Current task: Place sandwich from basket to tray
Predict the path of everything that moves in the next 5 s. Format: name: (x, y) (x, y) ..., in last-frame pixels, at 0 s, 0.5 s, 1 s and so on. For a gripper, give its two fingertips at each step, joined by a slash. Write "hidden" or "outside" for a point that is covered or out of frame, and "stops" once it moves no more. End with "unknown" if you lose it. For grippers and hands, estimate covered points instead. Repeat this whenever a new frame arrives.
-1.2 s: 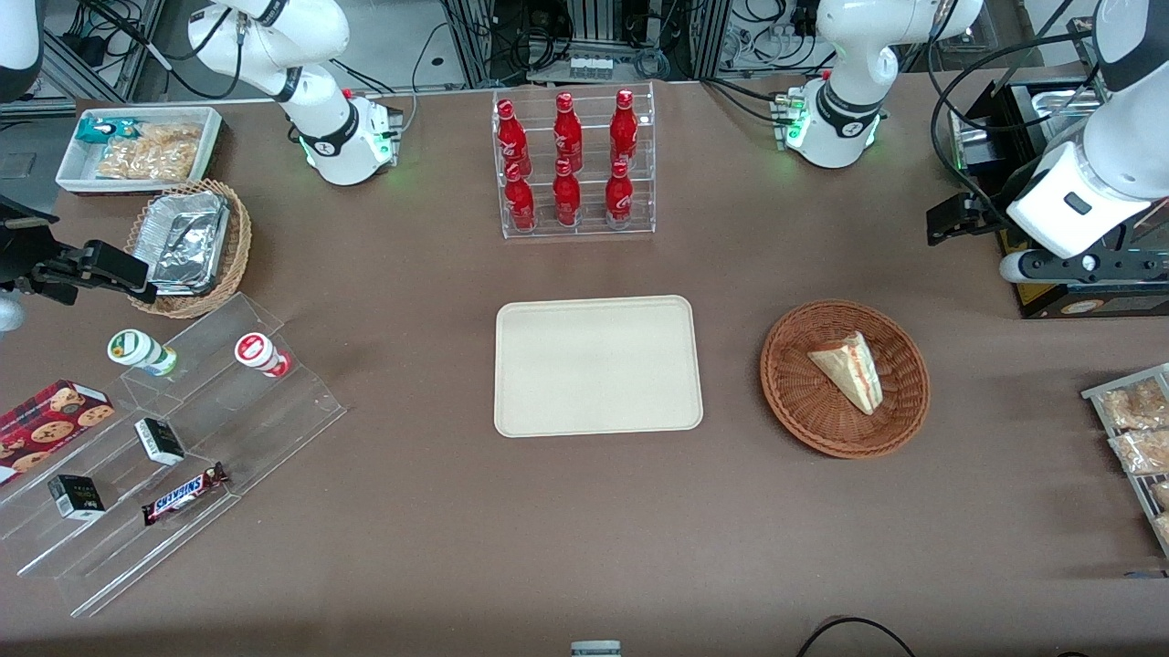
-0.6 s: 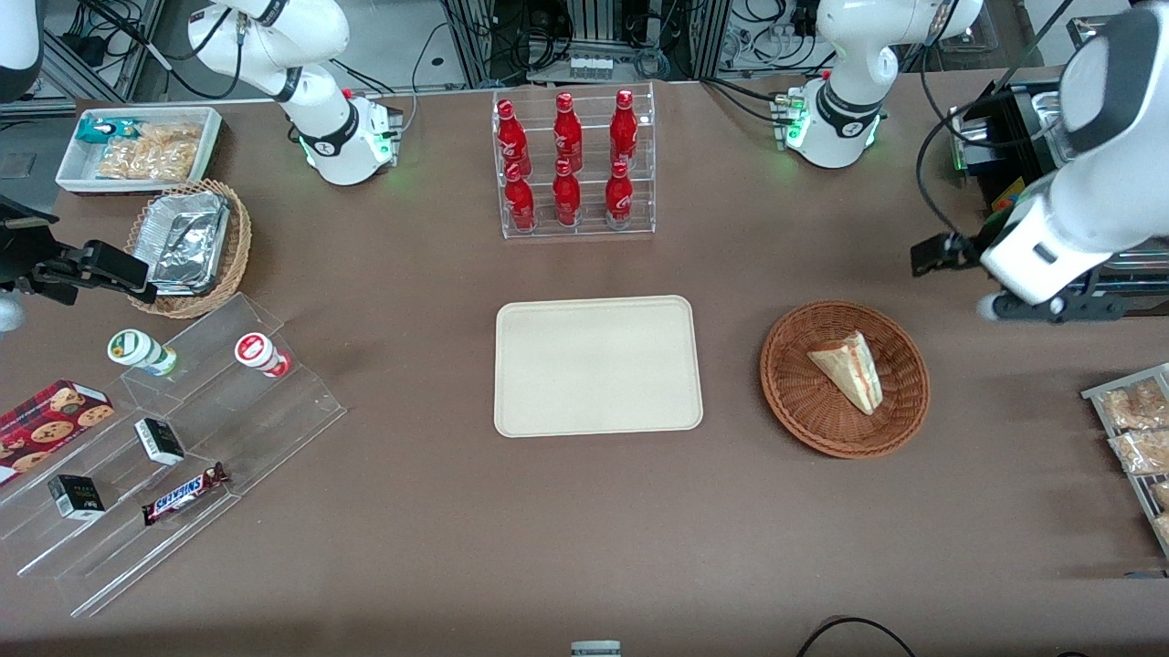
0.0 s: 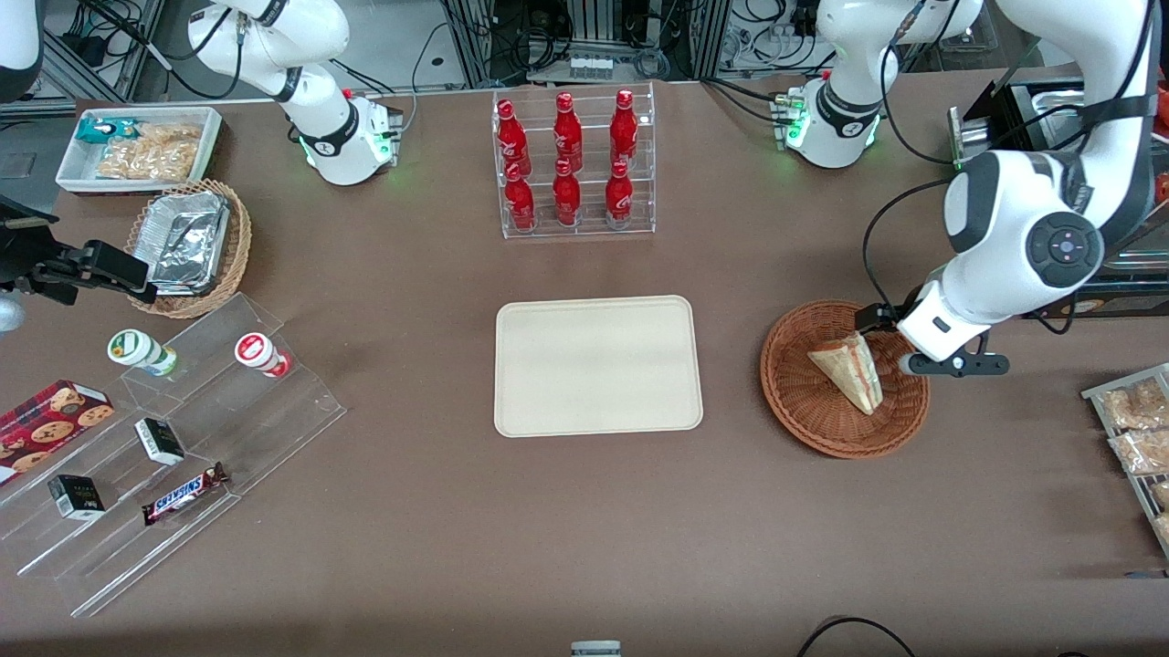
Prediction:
triangular sandwich: (848, 370) (848, 370) (848, 370) (848, 370) (778, 372) (706, 373) (646, 374) (626, 374) (606, 374) (595, 374) (595, 374)
gripper: (863, 331)/(919, 332) (854, 358)/(894, 332) (842, 369)/(875, 337) (834, 361)/(851, 348) (834, 352)/(842, 351) (735, 346)/(743, 346) (630, 346)/(638, 345) (593, 351)/(601, 350) (579, 355)/(609, 352) (628, 357)/(682, 346) (745, 358)/(804, 350)

